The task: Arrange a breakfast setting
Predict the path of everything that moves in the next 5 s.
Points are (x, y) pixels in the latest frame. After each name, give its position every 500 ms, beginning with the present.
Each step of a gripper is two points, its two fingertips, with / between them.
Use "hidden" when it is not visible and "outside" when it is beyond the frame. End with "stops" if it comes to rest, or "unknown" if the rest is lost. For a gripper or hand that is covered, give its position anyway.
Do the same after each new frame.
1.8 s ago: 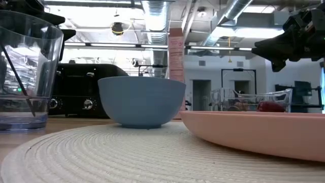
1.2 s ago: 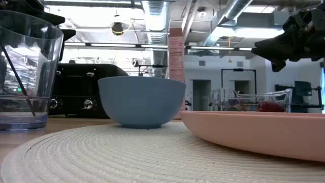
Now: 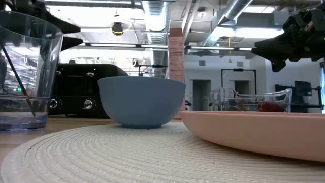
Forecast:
robot's left gripper: (83, 40)/(81, 30) (88, 39)/(97, 34) (107, 40)/(117, 35) (108, 52)/(120, 48) (103, 65)/(115, 62) (99, 72)/(112, 69) (99, 74)/(110, 72) (103, 76)/(108, 75) (105, 76)/(106, 76) (108, 66)/(108, 66) (110, 47)/(110, 47)

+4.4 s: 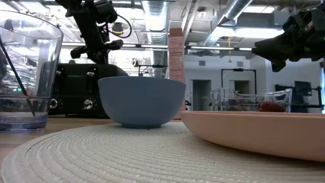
brown bagel: hidden (104, 58) (121, 36) (137, 16) (160, 6) (190, 1) (231, 8) (245, 37) (252, 71) (250, 87) (250, 92)
robot's left gripper: (107, 69)/(107, 69) (109, 52)/(109, 52) (124, 28)/(124, 28) (139, 2)/(139, 2) outside outside outside (253, 33)/(254, 34) (258, 63)/(259, 64) (251, 76)/(252, 78) (251, 81)/(254, 83)

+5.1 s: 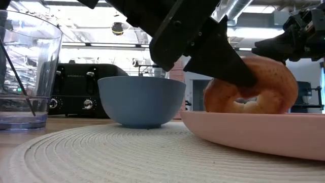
brown bagel: (251, 93) (255, 101) (259, 119) stops
robot's left gripper: (251, 80)/(254, 83) (249, 84)/(260, 88) (244, 85)/(268, 85) (227, 23)/(257, 10) (188, 33)/(215, 25) (170, 55)/(194, 50) (166, 75)/(189, 71) (164, 91)/(186, 87) (166, 88)/(186, 84) (169, 96)/(189, 92) (168, 93)/(185, 90)

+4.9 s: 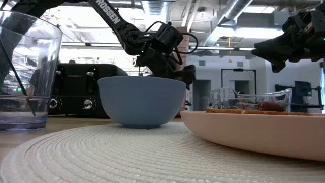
pink cereal box: (179, 74) (181, 73) (184, 73) (186, 64) (183, 39) (177, 26) (175, 22) (169, 20) (159, 22) (151, 26) (141, 29)
robot's left gripper: (168, 93)/(187, 90) (172, 91)/(182, 90) (176, 87)/(185, 86) (175, 80)/(183, 79) (164, 57)/(170, 57) (152, 39)/(156, 39) (147, 36)/(148, 39) (143, 31)/(139, 34) (138, 31)/(132, 33) (136, 34)/(129, 37) (132, 36)/(123, 40)

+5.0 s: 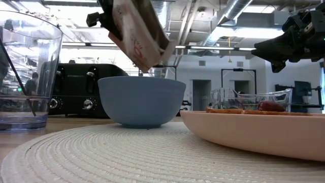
pink cereal box: (141, 29) (136, 32) (132, 30) (130, 29) (128, 28) (128, 28) (127, 29) (127, 29) (127, 29) (129, 28) (130, 27)
robot's left gripper: (132, 36)/(123, 40) (132, 39)/(123, 43) (133, 36)/(123, 40) (134, 33)/(124, 37) (134, 31)/(124, 35) (134, 29)/(124, 34) (135, 28)/(124, 32) (135, 26)/(124, 31) (135, 26)/(124, 31) (133, 27)/(122, 32) (131, 30)/(120, 34)

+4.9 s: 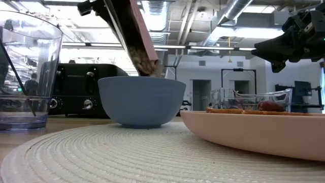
pink cereal box: (130, 27) (132, 28) (149, 22) (166, 15) (176, 17) (187, 18) (176, 28) (164, 40) (170, 53) (172, 64) (173, 72)
robot's left gripper: (131, 29)/(120, 34) (129, 33)/(118, 37) (129, 37)/(118, 39) (147, 28)/(140, 30) (168, 28)/(167, 28) (169, 36)/(173, 35) (162, 46)/(169, 44) (155, 59)/(163, 57) (164, 71)/(173, 69) (167, 89)/(176, 87) (164, 92)/(177, 90)

